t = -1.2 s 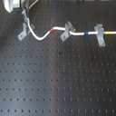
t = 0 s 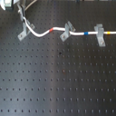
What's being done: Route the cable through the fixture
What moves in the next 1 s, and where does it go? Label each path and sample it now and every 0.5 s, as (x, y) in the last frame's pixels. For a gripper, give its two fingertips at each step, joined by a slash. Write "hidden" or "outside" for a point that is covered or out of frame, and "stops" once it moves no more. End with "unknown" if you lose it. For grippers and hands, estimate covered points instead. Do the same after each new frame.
robot gripper: (22, 20)/(25, 18) (22, 21)/(25, 20) (23, 25)/(25, 23)

